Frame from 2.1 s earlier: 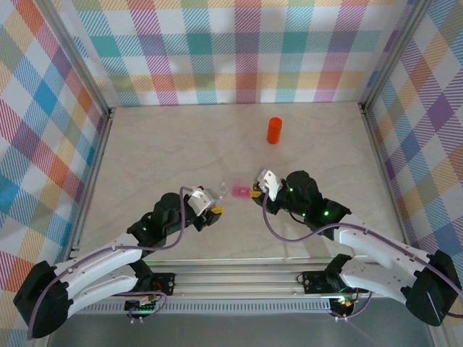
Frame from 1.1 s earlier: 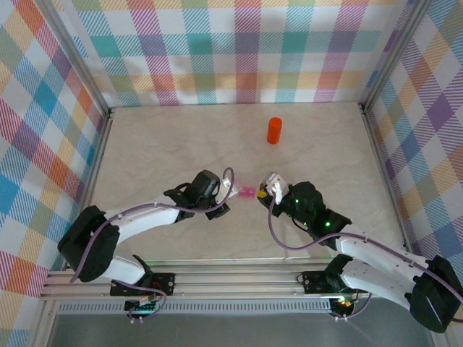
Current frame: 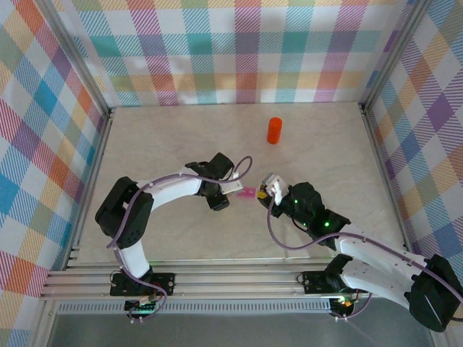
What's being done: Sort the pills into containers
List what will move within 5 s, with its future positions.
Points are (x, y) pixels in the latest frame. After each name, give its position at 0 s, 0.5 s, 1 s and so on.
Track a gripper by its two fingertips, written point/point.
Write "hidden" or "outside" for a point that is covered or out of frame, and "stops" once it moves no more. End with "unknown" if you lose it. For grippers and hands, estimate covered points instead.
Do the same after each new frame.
robot's left gripper: (217, 193)/(222, 203) (215, 192)/(219, 203) (213, 190)/(216, 201) (212, 187)/(215, 198) (213, 186)/(213, 198) (212, 184)/(213, 196) (212, 184)/(213, 196) stops

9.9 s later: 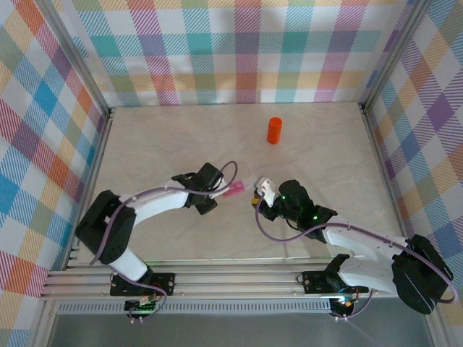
clear pill bottle: hidden (215, 179) (214, 181) (214, 194) (215, 203) (215, 212) (212, 211) (210, 203) (214, 209) (219, 215) (219, 211)
gold bottle cap: (258, 194) (258, 182) (248, 176) (232, 185) (229, 195) (225, 205) (223, 203) (219, 195) (224, 203) (229, 213) (228, 208)
robot's left gripper: (202, 193)/(208, 204) (211, 178)/(220, 188) (220, 177)/(227, 191) (219, 189)/(226, 203) (222, 200)/(227, 215) (221, 210)/(224, 225) (217, 208)/(221, 222) (215, 197)/(221, 211) (220, 205)/(224, 220) (226, 211)/(228, 227) (228, 202)/(230, 218)
robot's right gripper: (253, 200)/(258, 194) (252, 188)/(257, 182) (239, 179)/(242, 170) (225, 195)/(225, 186) (224, 206)/(222, 196) (226, 217)/(223, 207) (220, 217)/(218, 206) (213, 206)/(213, 196) (224, 216)/(223, 205) (230, 225)/(226, 211) (234, 232)/(228, 214)

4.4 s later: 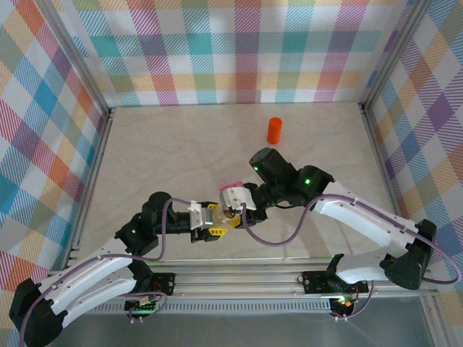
clear pill bottle: (219, 215) (219, 212) (219, 208) (219, 205) (219, 206) (218, 206) (219, 207) (219, 209) (215, 207) (211, 200) (213, 200)
gold bottle cap: (229, 213) (228, 209) (228, 204) (228, 200) (226, 202) (226, 202) (227, 202) (228, 203) (227, 202) hidden hidden
robot's left gripper: (225, 212)/(227, 227) (227, 202)/(230, 218) (229, 200)/(231, 216) (227, 197)/(230, 213) (225, 200)/(229, 216) (225, 201)/(228, 217) (226, 202)/(229, 218) (225, 205)/(228, 220) (218, 204)/(223, 217) (213, 196)/(220, 208) (218, 197)/(224, 210)
robot's right gripper: (230, 224)/(225, 210) (233, 231)/(227, 214) (233, 227)/(229, 208) (242, 219)/(239, 194) (240, 211)/(236, 189) (230, 215)/(224, 194) (228, 212)/(222, 195) (227, 214)/(225, 201) (221, 205)/(225, 198) (216, 190)/(223, 188) (216, 178)/(229, 176)

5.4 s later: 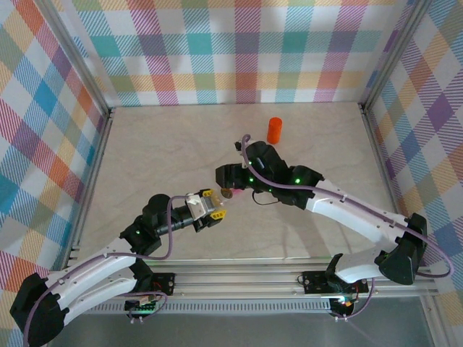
gold bottle cap: (226, 192) (226, 193) (225, 195) (226, 199) (228, 200) (228, 200) (228, 202) (227, 200) hidden hidden (225, 200)
robot's left gripper: (220, 196)/(226, 210) (221, 196)/(226, 210) (220, 197)/(225, 212) (221, 201)/(226, 216) (222, 202)/(227, 216) (223, 202)/(227, 217) (222, 204)/(226, 218) (220, 206)/(224, 219) (217, 205)/(222, 218) (215, 201)/(221, 214) (219, 202)/(224, 216)
robot's right gripper: (219, 172)/(236, 170) (241, 154)/(261, 146) (247, 183)/(253, 162) (242, 202)/(238, 181) (233, 209)/(225, 190) (229, 213)/(221, 196) (226, 212)/(222, 201) (223, 211)/(224, 202) (217, 205)/(222, 200) (216, 195)/(224, 194) (216, 183)/(230, 182)

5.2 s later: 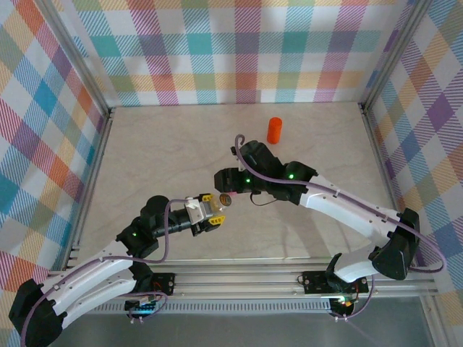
robot's left gripper: (220, 201)/(225, 216) (220, 200)/(225, 214) (220, 200)/(225, 215) (221, 201)/(225, 216) (221, 201)/(225, 216) (221, 203)/(225, 218) (216, 210)/(221, 224) (212, 206)/(218, 218) (213, 200)/(219, 213) (217, 198)/(223, 212) (221, 200)/(225, 215)
robot's right gripper: (217, 181)/(232, 180) (234, 168)/(252, 164) (242, 201)/(245, 180) (231, 207)/(227, 188) (229, 211)/(223, 193) (226, 210)/(222, 198) (221, 212)/(223, 203) (217, 200)/(225, 197) (213, 189)/(226, 189) (226, 186)/(239, 174) (231, 208)/(228, 181)

